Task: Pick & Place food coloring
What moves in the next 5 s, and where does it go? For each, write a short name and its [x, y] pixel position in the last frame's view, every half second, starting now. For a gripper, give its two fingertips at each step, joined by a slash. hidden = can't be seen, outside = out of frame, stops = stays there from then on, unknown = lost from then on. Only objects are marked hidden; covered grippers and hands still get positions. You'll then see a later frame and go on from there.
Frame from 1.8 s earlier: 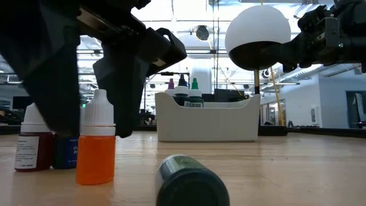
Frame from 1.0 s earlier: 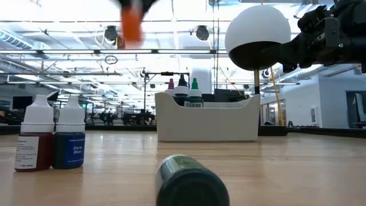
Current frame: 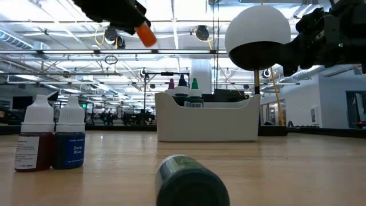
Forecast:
orange food coloring bottle: [142, 30] [176, 30] [222, 63] [238, 98] [236, 108] hidden hidden hidden hidden hidden hidden
robot's left gripper: [151, 22]/[146, 19] [181, 25]/[181, 23] [226, 55]/[227, 54] [244, 94]/[245, 94] [240, 104]/[241, 105] [237, 115]/[238, 116] [238, 114]/[238, 115] [237, 114]/[239, 116] [218, 48]/[216, 46] outside [100, 26]/[100, 26]
robot's right gripper: [266, 65]/[266, 65] [266, 61]/[266, 61] [265, 48]/[265, 48] [264, 53]/[264, 53] stops

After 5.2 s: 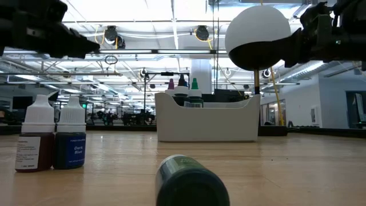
dark blue food coloring bottle: [70, 134] [70, 134] [70, 134] [70, 134] [70, 134] [70, 134] [70, 134] [70, 134] [70, 134] [81, 114] [100, 79]
robot's left gripper: [100, 44]/[100, 44] [101, 56]/[101, 56] [103, 53]/[101, 52] [103, 54]/[101, 53] [102, 61]/[100, 60] stops
robot's right gripper: [264, 56]/[264, 56] [264, 61]/[264, 61] [264, 60]/[264, 60] [248, 49]/[248, 49] outside outside [36, 43]/[63, 61] [48, 72]/[72, 83] [42, 96]/[68, 102] [29, 121]/[59, 121] [46, 128]/[58, 127]

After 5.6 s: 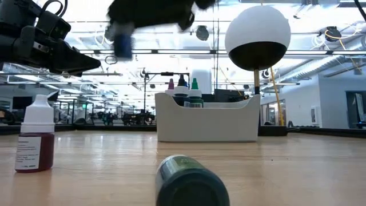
dark blue food coloring bottle: [122, 37] [168, 44] [214, 51] [260, 58] [240, 73] [224, 88] [216, 101] [219, 105] stops
robot's left gripper: [101, 62]/[100, 61] [101, 63]/[100, 62] [102, 63]/[101, 63] [106, 51]/[105, 51] [107, 47]/[106, 47] stops
robot's right gripper: [105, 31]/[108, 35] outside [261, 51]/[261, 53] [256, 50]/[255, 52] [238, 63]/[238, 64] [214, 84]/[214, 84] [210, 96]/[211, 96] [213, 101]/[214, 100] stops

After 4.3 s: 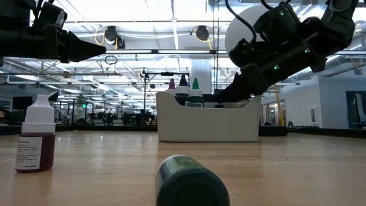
robot's left gripper: [107, 48]/[106, 48] [107, 48]/[106, 48] [107, 48]/[106, 48] [107, 48]/[106, 48] [107, 49]/[106, 48] [107, 52]/[106, 51] [107, 52]/[107, 51] [108, 56]/[108, 55] [113, 46]/[113, 46] [101, 35]/[97, 33] [61, 55]/[26, 37]
robot's right gripper: [213, 103]/[214, 102] [213, 103]/[214, 103] [213, 102]/[214, 102] [213, 102]/[214, 102] [210, 89]/[212, 89] [249, 41]/[249, 41] [269, 53]/[269, 53] [269, 56]/[269, 56] stops

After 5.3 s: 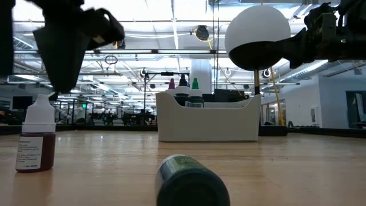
dark red food coloring bottle: [37, 136] [37, 136] [46, 135] [54, 134] [57, 71] [88, 23] [111, 40] [149, 44] [205, 60] [233, 94] [239, 106]
robot's left gripper: [68, 92]/[5, 75] [76, 110]/[16, 103] [80, 130]/[32, 131] [75, 129]/[44, 129] [54, 99]/[37, 95] [105, 0]/outside [111, 45]/[108, 42] [146, 40]/[145, 38] [211, 48]/[211, 47] [237, 93]/[237, 94] [240, 103]/[241, 103]
robot's right gripper: [269, 58]/[269, 58] [269, 58]/[269, 58] [269, 58]/[269, 58] [269, 58]/[269, 58] [269, 58]/[269, 58] [269, 59]/[269, 59] [268, 64]/[268, 64] [267, 73]/[267, 73] stops

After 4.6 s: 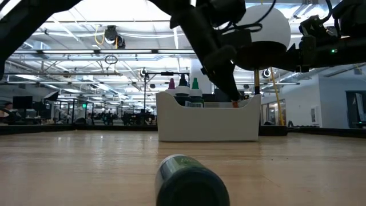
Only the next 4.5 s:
dark red food coloring bottle: [234, 102] [240, 106] hidden hidden hidden hidden hidden hidden hidden hidden
robot's left gripper: [238, 98]/[239, 98] [242, 102]/[242, 103] [242, 114]/[242, 114] [241, 116]/[241, 117] [242, 64]/[242, 63] outside outside [67, 17]/[66, 17] [58, 3]/[58, 3] [69, 42]/[68, 41]
robot's right gripper: [267, 72]/[267, 72] [267, 73]/[267, 73] [267, 73]/[267, 73] [267, 73]/[267, 73] [267, 73]/[267, 73] [267, 72]/[267, 72] [267, 71]/[267, 71] [267, 70]/[267, 70] [267, 61]/[267, 61] [266, 64]/[266, 64]

